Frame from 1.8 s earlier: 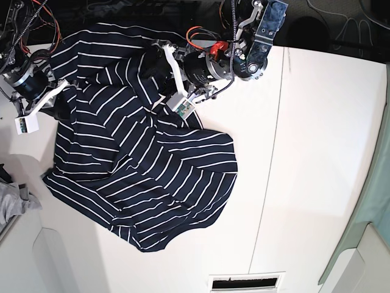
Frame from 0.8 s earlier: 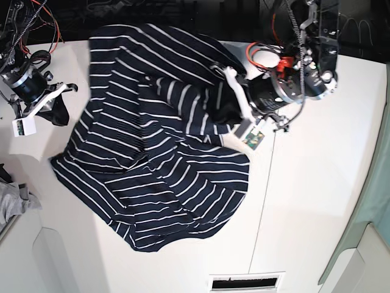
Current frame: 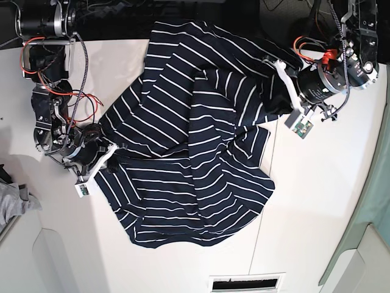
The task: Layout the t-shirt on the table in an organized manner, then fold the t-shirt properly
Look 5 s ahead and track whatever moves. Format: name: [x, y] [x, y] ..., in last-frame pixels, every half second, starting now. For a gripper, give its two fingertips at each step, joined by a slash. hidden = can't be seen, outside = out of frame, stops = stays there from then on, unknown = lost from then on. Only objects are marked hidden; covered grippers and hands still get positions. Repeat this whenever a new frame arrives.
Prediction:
navy striped t-shirt: [195, 134] [195, 131] [191, 129] [191, 129] [191, 129] [193, 129] [193, 129] [193, 129] [195, 127] [199, 125] [202, 122]
robot's left gripper: [262, 112]/[261, 112] [305, 114]/[304, 113] [319, 150]/[315, 148] [331, 165]/[325, 164] [322, 120]/[322, 120] [315, 115]/[314, 115] [354, 132]/[353, 132] [335, 152]/[334, 152] [311, 133]/[310, 133] [322, 161]/[322, 161] [335, 181]/[335, 181]
robot's right gripper: [116, 175]/[116, 175] [85, 153]/[85, 153] [68, 141]/[68, 141] [70, 156]/[70, 156] [102, 196]/[102, 196] [103, 170]/[103, 170] [82, 170]/[82, 170] [87, 190]/[87, 190] [112, 173]/[112, 173] [107, 127]/[107, 127] [104, 158]/[104, 158]

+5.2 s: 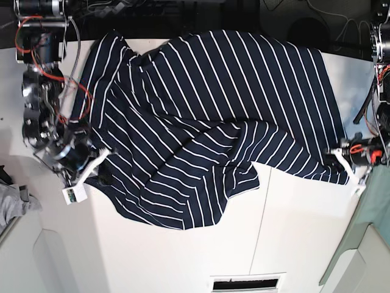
navy striped t-shirt: [204, 122] [207, 122] [205, 120] [196, 121] [188, 122] [183, 126] [184, 133] [186, 140] [184, 145] stops
robot's left gripper: [324, 164]/[324, 164] [334, 139]/[333, 139] [336, 137]/[336, 137] [325, 145]/[324, 145] [306, 152]/[305, 152] [303, 176]/[302, 176] [295, 115]/[294, 115] [286, 153]/[285, 152] [301, 182]/[300, 182] [275, 124]/[275, 124] [262, 120]/[261, 120]
robot's right gripper: [109, 183]/[109, 183] [92, 159]/[92, 159] [77, 150]/[77, 150] [125, 186]/[125, 186] [74, 175]/[74, 175] [55, 171]/[55, 171] [46, 110]/[46, 110] [46, 148]/[46, 148] [41, 164]/[41, 164] [30, 104]/[30, 104] [62, 113]/[51, 108]

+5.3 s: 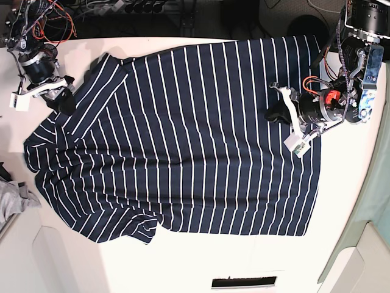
navy striped t-shirt: [184, 143] [184, 143] [184, 143] [183, 144] [182, 145] [178, 143] [171, 138] [171, 136] [171, 137] [172, 140] [174, 152]
robot's left gripper: [261, 121]/[261, 121] [261, 121]/[261, 120] [262, 114]/[259, 111] [263, 113]/[259, 109] [275, 110]/[270, 107] [276, 107]/[271, 104] [270, 103]/[266, 100] [271, 118]/[266, 115] [282, 137]/[279, 135] [284, 122]/[283, 122] [284, 158]/[283, 158]
robot's right gripper: [69, 119]/[59, 114] [74, 122]/[64, 117] [68, 119]/[57, 113] [80, 126]/[69, 120] [70, 129]/[70, 129] [32, 83]/[31, 83] [30, 88]/[21, 82] [25, 131]/[14, 123] [40, 160]/[40, 160] [40, 119]/[39, 119] [59, 160]/[59, 160]

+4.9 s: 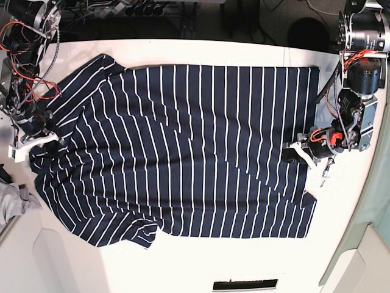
navy striped t-shirt: [174, 151] [177, 157] [177, 157] [177, 157] [177, 157] [176, 157] [175, 156] [173, 157] [169, 158] stops
robot's left gripper: [282, 150]/[281, 150] [284, 163]/[282, 162] [277, 126]/[275, 125] [272, 121]/[269, 120] [271, 121]/[268, 119] [273, 121]/[270, 119] [272, 122]/[270, 120] [270, 122]/[268, 121] [276, 118]/[274, 117] [274, 118]/[271, 117] [270, 118]/[268, 117]
robot's right gripper: [53, 151]/[53, 151] [57, 172]/[57, 172] [45, 129]/[31, 124] [73, 142]/[55, 141] [69, 139]/[61, 139] [67, 136]/[61, 136] [70, 131]/[57, 131] [64, 129]/[63, 129] [21, 110]/[20, 109] [29, 74]/[29, 74] [47, 74]/[35, 70]

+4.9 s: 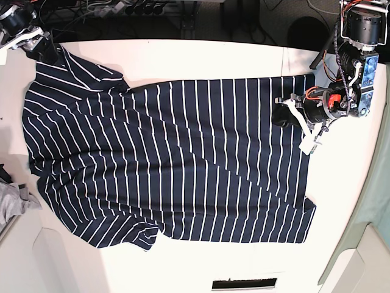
navy striped t-shirt: [167, 156] [167, 156] [166, 155] [166, 152] [166, 152] [170, 146] [174, 138] [184, 136] [186, 136] [174, 148] [177, 150]
robot's left gripper: [270, 118]/[267, 117] [270, 118]/[268, 117] [270, 118]/[268, 116] [273, 116]/[270, 115] [274, 119]/[272, 117] [276, 95]/[273, 93] [294, 88]/[291, 86] [304, 96]/[302, 94] [281, 127]/[281, 126] [264, 158]/[263, 158] [286, 190]/[285, 190]
robot's right gripper: [49, 67]/[38, 62] [44, 113]/[42, 113] [82, 72]/[82, 72] [60, 93]/[60, 93] [41, 136]/[41, 136] [36, 91]/[36, 91] [39, 66]/[39, 66] [26, 122]/[26, 122] [44, 115]/[43, 115] [45, 148]/[45, 147] [40, 176]/[40, 176]

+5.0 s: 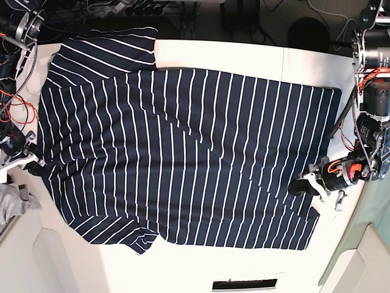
navy striped t-shirt: [177, 150] [177, 150] [183, 143] [184, 143] [180, 142] [172, 151] [175, 153] [177, 153] [178, 153] [178, 153] [172, 155]
robot's left gripper: [286, 190]/[285, 190] [283, 160]/[282, 160] [290, 129]/[290, 129] [282, 163]/[281, 163] [283, 139]/[283, 139] [271, 155]/[271, 155] [275, 160]/[275, 160] [291, 174]/[290, 174] [288, 164]/[288, 163] [289, 142]/[288, 142] [299, 145]/[298, 145]
robot's right gripper: [40, 176]/[40, 176] [65, 164]/[65, 164] [64, 157]/[63, 156] [65, 161]/[65, 160] [65, 111]/[65, 111] [64, 139]/[64, 139] [63, 152]/[63, 152] [56, 171]/[56, 171] [108, 162]/[108, 162] [127, 156]/[127, 156] [106, 177]/[106, 177]

